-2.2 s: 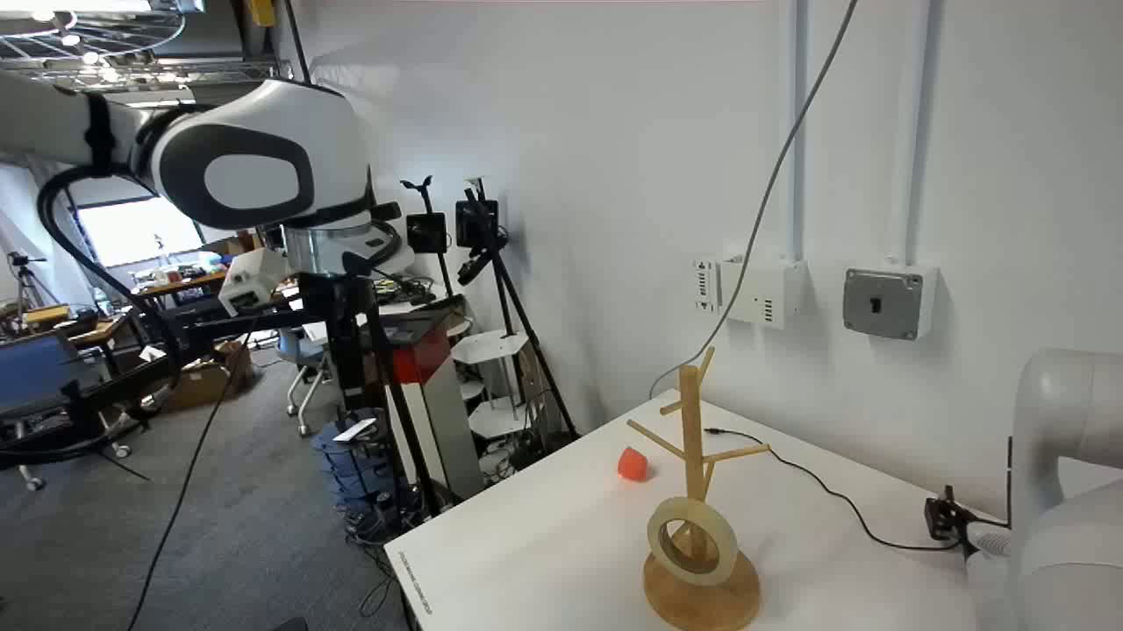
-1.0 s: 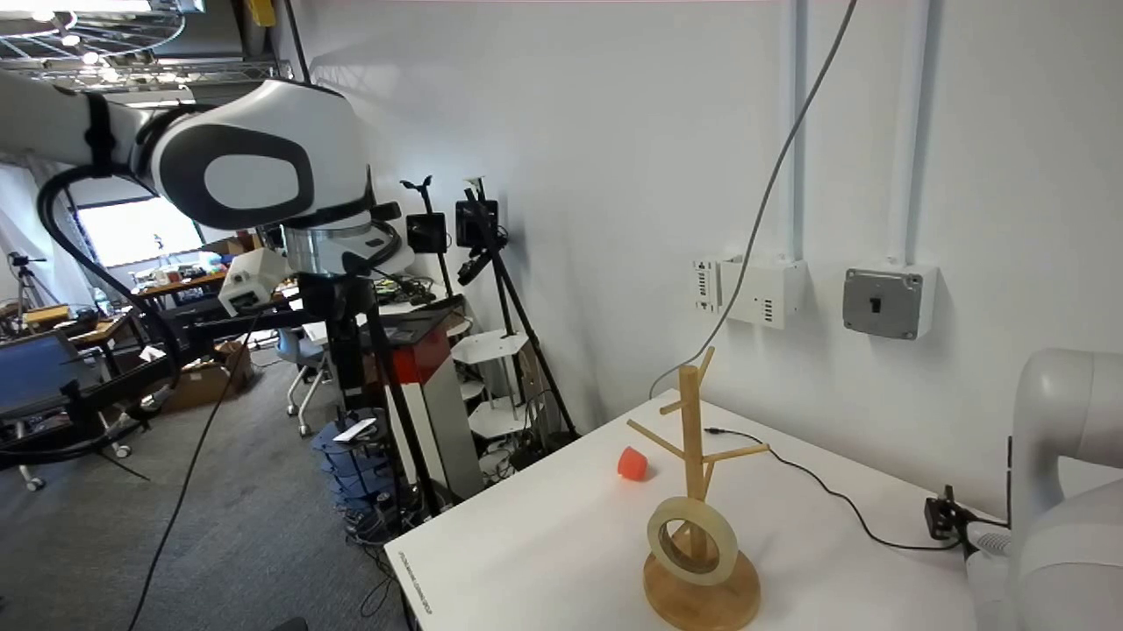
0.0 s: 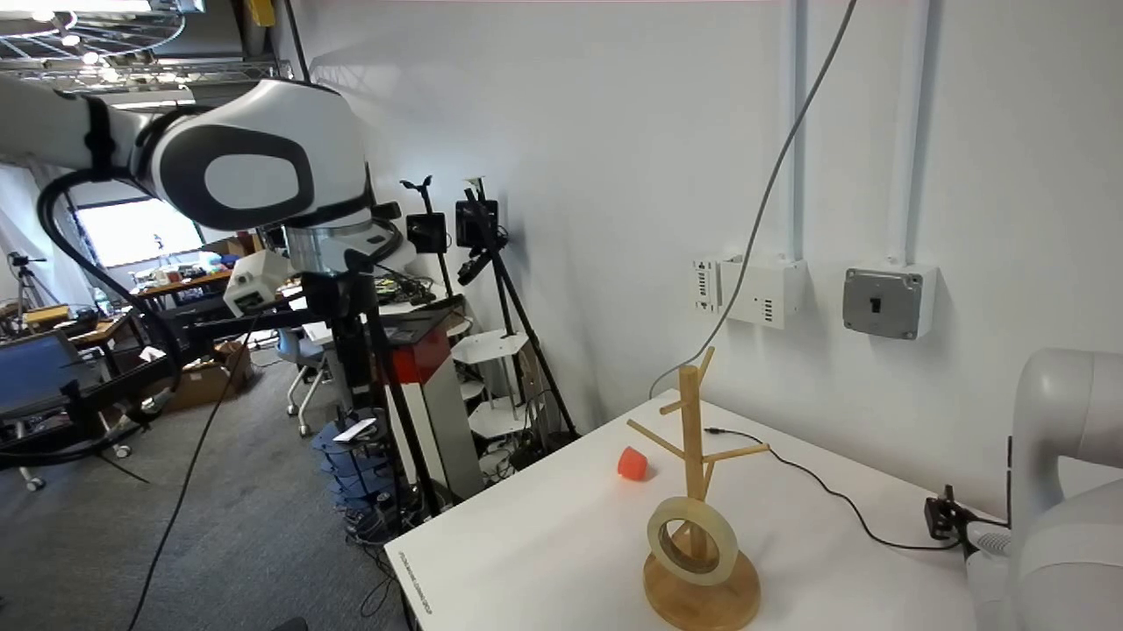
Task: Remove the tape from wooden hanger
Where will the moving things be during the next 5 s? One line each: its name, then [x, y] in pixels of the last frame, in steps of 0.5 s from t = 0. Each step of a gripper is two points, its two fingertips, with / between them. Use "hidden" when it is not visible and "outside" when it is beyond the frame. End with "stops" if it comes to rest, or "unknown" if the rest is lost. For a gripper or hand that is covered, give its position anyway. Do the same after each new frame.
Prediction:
gripper: [365, 404]/[357, 372] [379, 401]/[368, 372] [379, 402]/[368, 372] [379, 402]/[368, 372] [382, 403]/[371, 375] [383, 405]/[371, 377] [378, 409]/[367, 381] [378, 410]/[368, 381] [379, 411]/[369, 382] [402, 423]/[396, 389] [419, 451]/[414, 413]

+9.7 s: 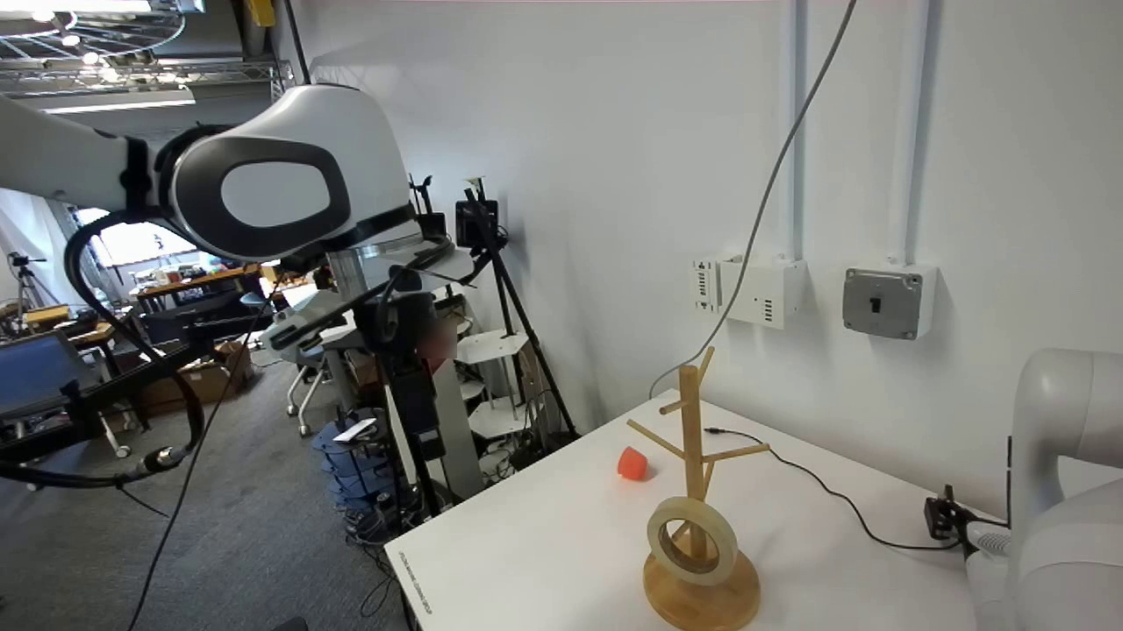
gripper: [437, 454]/[432, 419] [439, 458]/[434, 421] [455, 480]/[452, 437] [495, 490]/[482, 447] [512, 487]/[494, 446] [515, 485]/[498, 443] [521, 481]/[507, 439] [521, 482]/[507, 440] [519, 483]/[508, 440] [543, 482]/[532, 446] [566, 499]/[558, 463]

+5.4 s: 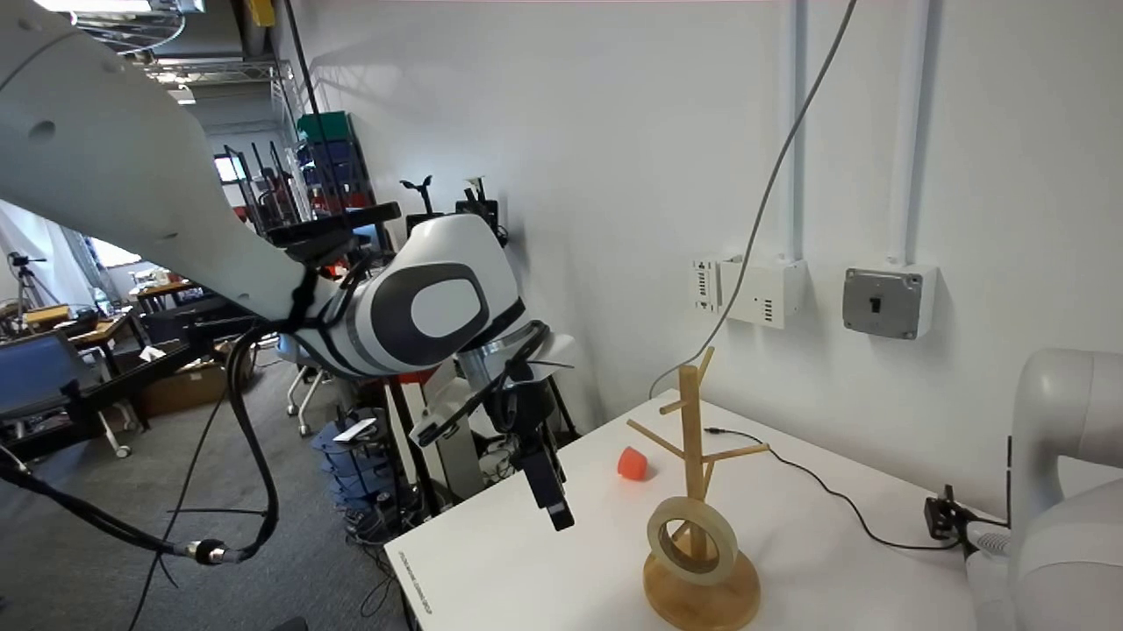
gripper: [566, 523]/[560, 484] [564, 531]/[557, 491] [567, 538]/[565, 495] [589, 547]/[588, 503] [607, 553]/[604, 508] [595, 551]/[593, 508] [587, 526]/[587, 492] [587, 520]/[589, 489] [592, 522]/[594, 489] [625, 539]/[629, 504] [626, 541]/[629, 505]

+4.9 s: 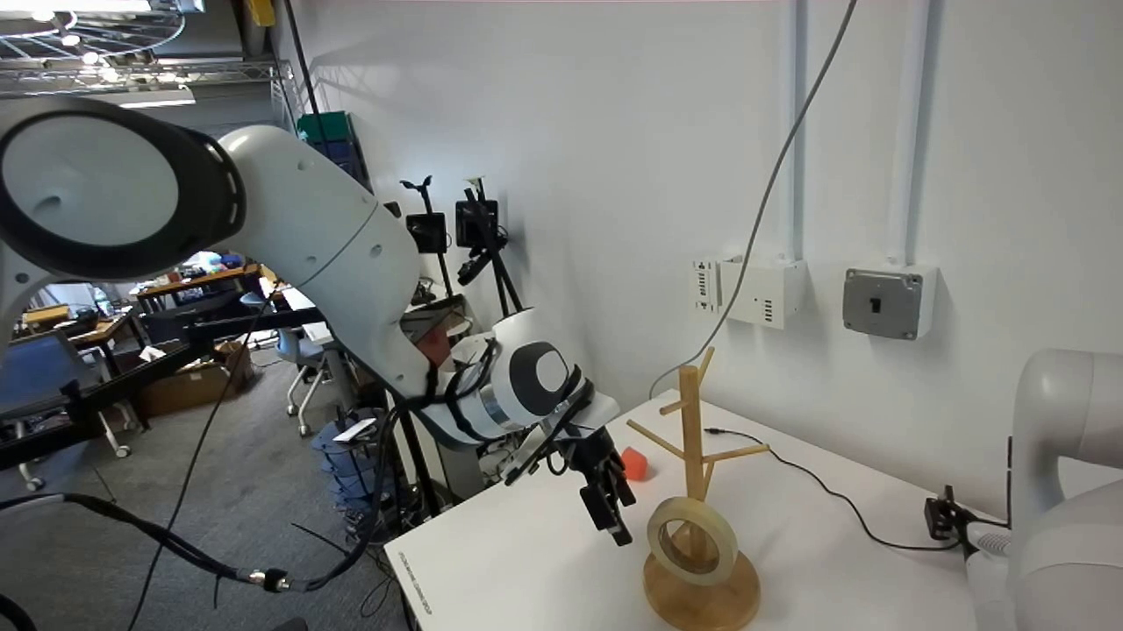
gripper: [626, 540]/[630, 504] [626, 541]/[629, 505] [625, 542]/[629, 506] [624, 545]/[627, 508] [620, 546]/[623, 510] [633, 551]/[637, 513] [638, 542]/[640, 503] [645, 543]/[645, 504] [651, 547]/[652, 508] [658, 542]/[658, 525] [659, 539]/[658, 525]

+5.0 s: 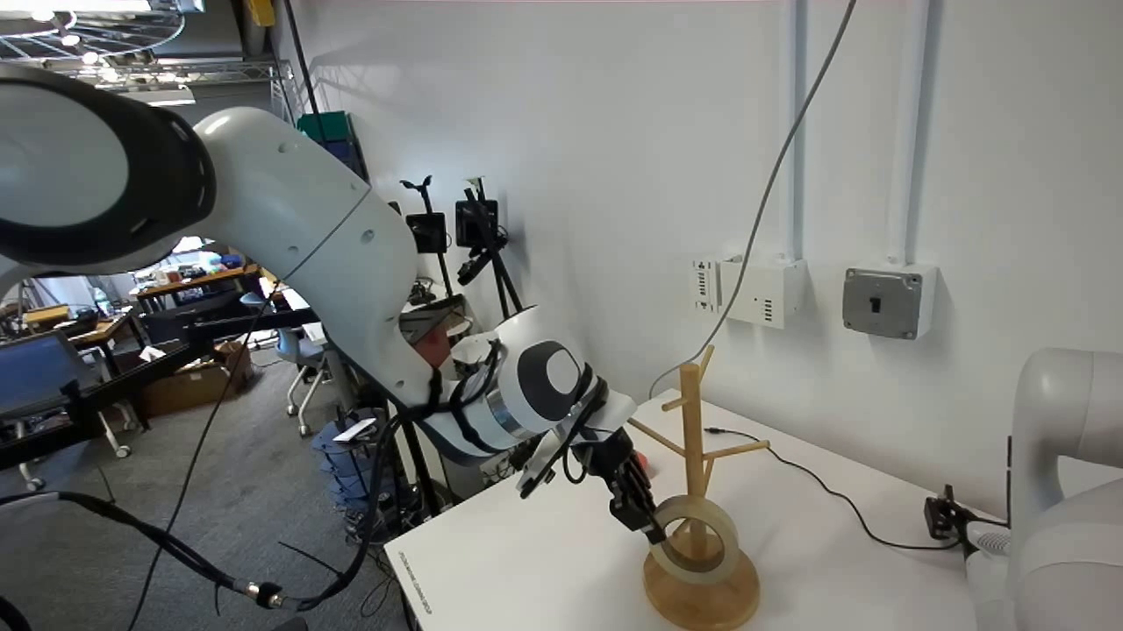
roll of masking tape: [693, 540] [688, 525] [683, 521] [677, 517] [671, 523] [669, 527] [652, 534] stops
gripper: [659, 539]/[658, 525] [654, 527]/[654, 514] [650, 519]/[650, 506] [642, 520]/[642, 508] [637, 525]/[637, 512] [634, 529]/[634, 516] [616, 534]/[616, 521] stops

